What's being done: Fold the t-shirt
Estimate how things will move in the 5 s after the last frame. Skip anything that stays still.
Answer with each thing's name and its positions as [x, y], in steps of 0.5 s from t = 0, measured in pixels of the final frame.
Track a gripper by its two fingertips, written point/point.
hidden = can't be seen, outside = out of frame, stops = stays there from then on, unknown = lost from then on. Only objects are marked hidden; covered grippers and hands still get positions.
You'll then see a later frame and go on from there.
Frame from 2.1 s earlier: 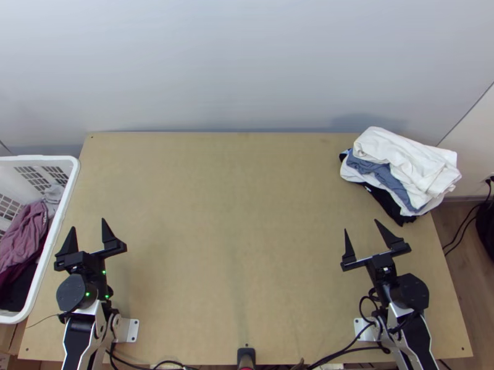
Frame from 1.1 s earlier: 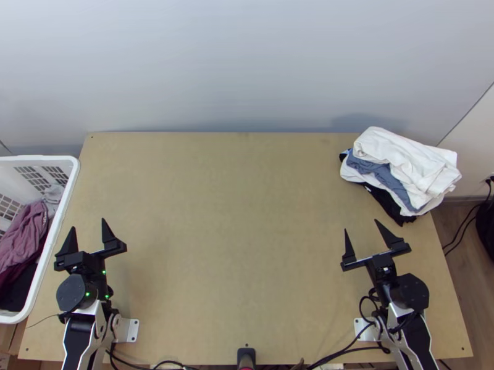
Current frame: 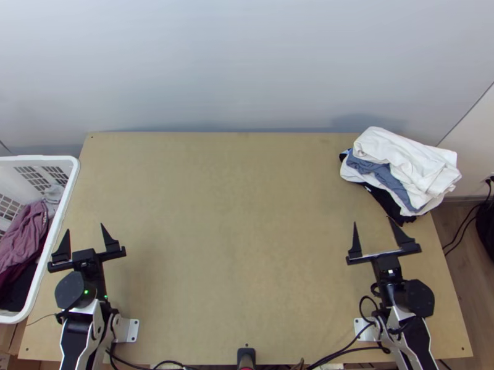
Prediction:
light grey t-shirt: [52, 200] [52, 200] [52, 200] [52, 200] [52, 200] [52, 200] [49, 196] [38, 183] [56, 162] [148, 192] [190, 222]
robot's left gripper: [69, 228]/[103, 223] [36, 205]/[74, 195] outside/[20, 167] [0, 199]/[16, 177] [35, 202]/[49, 184] [50, 202]/[60, 189] [44, 190]/[44, 190] outside [8, 97]/[8, 97] [183, 171]/[183, 171] [279, 231]/[284, 235]
robot's right gripper: [353, 221]/[389, 214] [371, 207]/[413, 203] [368, 164]/[408, 166] [355, 164]/[393, 167] [352, 174]/[388, 175] [349, 181]/[384, 181] [350, 180]/[384, 180] [357, 165]/[395, 165] [384, 157]/[426, 160] [403, 160]/[447, 166] [415, 160]/[459, 169]

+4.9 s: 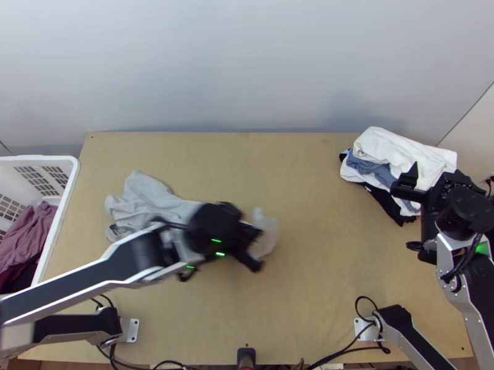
light grey t-shirt: [185, 219] [207, 234] [211, 237] [211, 237] [211, 237] [211, 237] [213, 237] [218, 236] [236, 190] [309, 193] [320, 195]
robot's left gripper: [263, 229]/[263, 229] [289, 213]/[320, 235] [191, 182]/[222, 189] [98, 181]/[129, 174] [52, 208]/[82, 193] [47, 236]/[76, 218] [51, 243]/[79, 225] [48, 237]/[77, 219] [66, 230]/[96, 217] [125, 215]/[153, 214] [198, 221]/[223, 232]
robot's right gripper: [414, 160]/[459, 169] [399, 160]/[441, 167] [322, 172]/[356, 168] [234, 181]/[262, 168] [164, 221]/[189, 201] [136, 259]/[158, 235] [146, 251]/[148, 248] [145, 199]/[145, 199] [240, 107]/[240, 107] [351, 119]/[351, 119] [393, 142]/[393, 142]

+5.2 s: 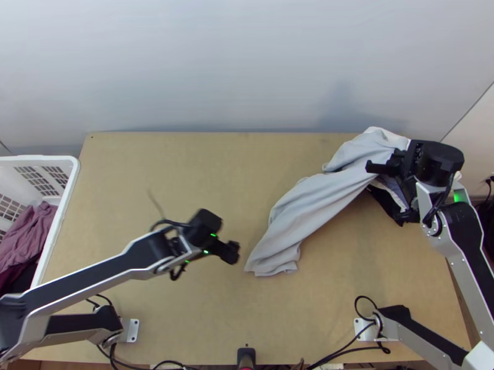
light grey t-shirt: [324, 196] [324, 197] [325, 197] [326, 195] [317, 186] [286, 170] [275, 185] [267, 199] [262, 212] [260, 221] [261, 224]
robot's left gripper: [217, 232]/[241, 245] [237, 250]/[259, 266] [249, 259]/[255, 263] [250, 257]/[250, 257] [205, 187]/[205, 187] [110, 138]/[110, 138] outside [106, 168]/[106, 168] [148, 170]/[148, 170] [146, 177]/[168, 170] [162, 218]/[187, 218]
robot's right gripper: [397, 147]/[397, 147] [399, 151]/[399, 151] [398, 151]/[398, 151] [404, 153]/[404, 153] [420, 131]/[420, 131] [447, 107]/[447, 107] outside [404, 154]/[405, 154] [369, 160]/[369, 160] [354, 150]/[383, 156] [351, 169]/[382, 175]

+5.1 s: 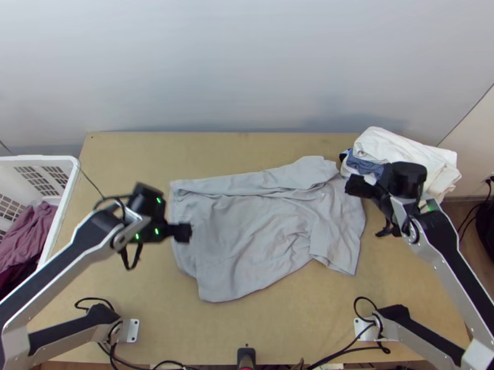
light grey t-shirt: [262, 224] [262, 224] [262, 224] [262, 224] [262, 223] [262, 222] [258, 217] [251, 191] [251, 145] [257, 167] [262, 221]
robot's left gripper: [166, 230]/[192, 231] [184, 263]/[206, 268] [197, 271]/[215, 275] [206, 267]/[207, 267] [203, 255]/[203, 255] [199, 251]/[199, 251] [184, 230]/[184, 230] [141, 173]/[141, 173] [49, 89]/[49, 89] outside outside
robot's right gripper: [351, 173]/[382, 179] [349, 194]/[381, 198] [350, 201]/[382, 205] [342, 213]/[373, 214] [324, 248]/[351, 244] [315, 252]/[333, 247] [329, 222]/[329, 222] [362, 162]/[363, 162] [441, 103]/[442, 103] outside outside

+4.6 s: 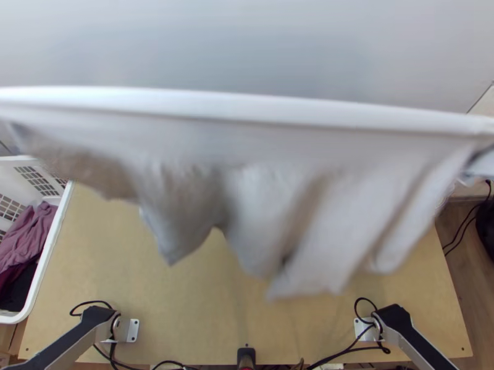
light grey t-shirt: [259, 174] [262, 233] [255, 236] [251, 227] [247, 207] [244, 212] stops
robot's left gripper: outside outside [85, 183]/[85, 183] [111, 156]/[111, 156] [127, 138]/[127, 138] [127, 141]/[142, 136] [124, 157]/[148, 148] [132, 223]/[158, 220] [148, 269]/[174, 273] [165, 281]/[187, 288] [175, 283]/[175, 283]
robot's right gripper: outside outside [396, 156]/[396, 156] [356, 131]/[357, 131] [338, 124]/[338, 124] [319, 120]/[339, 121] [323, 128]/[351, 130] [337, 164]/[368, 166] [337, 200]/[367, 199] [333, 222]/[363, 220] [329, 230]/[357, 227]

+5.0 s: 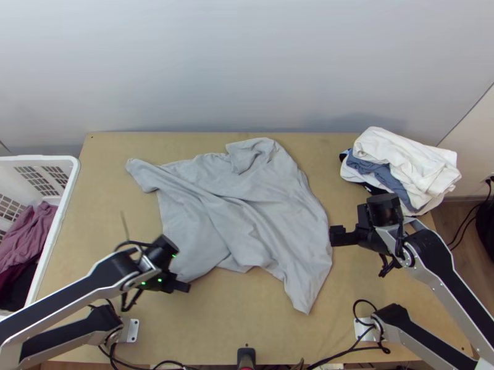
light grey t-shirt: [242, 215] [232, 221] [230, 223] [229, 224] [229, 224] [229, 224] [229, 224] [229, 224] [229, 223] [230, 221] [223, 210]
robot's left gripper: [173, 282]/[173, 282] [119, 274]/[119, 274] [115, 272]/[119, 273] [103, 260]/[130, 263] [104, 211]/[129, 205] [114, 181]/[136, 172] [116, 174]/[137, 165] [122, 170]/[143, 161] [124, 167]/[143, 159] [140, 160]/[141, 160] [139, 134]/[139, 134]
robot's right gripper: [328, 230]/[357, 227] [325, 226]/[354, 223] [324, 222]/[353, 219] [320, 213]/[348, 210] [288, 172]/[315, 168] [235, 161]/[258, 155] [226, 166]/[244, 160] [239, 156]/[239, 156] [249, 137]/[249, 137] [269, 120]/[269, 120] [288, 109]/[288, 109]

